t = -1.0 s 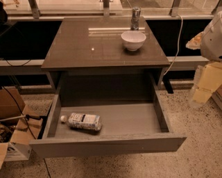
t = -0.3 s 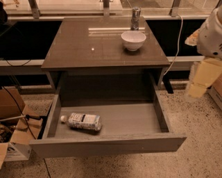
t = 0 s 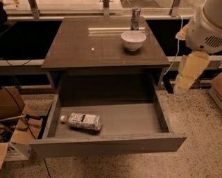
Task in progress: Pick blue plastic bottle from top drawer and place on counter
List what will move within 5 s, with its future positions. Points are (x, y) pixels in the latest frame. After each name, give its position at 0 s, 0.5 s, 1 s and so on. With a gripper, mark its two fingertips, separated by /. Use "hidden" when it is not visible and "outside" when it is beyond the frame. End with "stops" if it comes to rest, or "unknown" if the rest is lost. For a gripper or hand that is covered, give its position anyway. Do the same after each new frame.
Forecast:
robot gripper with yellow fingers: (178, 92)/(176, 37) (164, 86)/(162, 34) (162, 90)/(161, 38) (147, 98)/(147, 48) (133, 106)/(134, 58) (121, 112)/(124, 67) (114, 115)/(119, 72) (102, 113)/(109, 73) (95, 115)/(103, 79) (92, 121)/(100, 86) (89, 127)/(97, 94)

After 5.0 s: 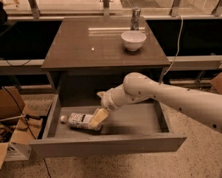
clear plastic bottle with blue and white label: (83, 122) (82, 121) (78, 120) (86, 113) (93, 107) (109, 82) (119, 62) (115, 52) (112, 50) (107, 49) (107, 47)
robot gripper with yellow fingers: (89, 127)/(97, 94) (85, 129)/(94, 102) (85, 126)/(89, 111) (92, 119)/(97, 105) (99, 113)/(104, 99) (116, 89)/(121, 74) (125, 68)/(131, 53) (121, 57)/(128, 45) (115, 54)/(122, 44) (110, 54)/(119, 44) (108, 58)/(122, 42)

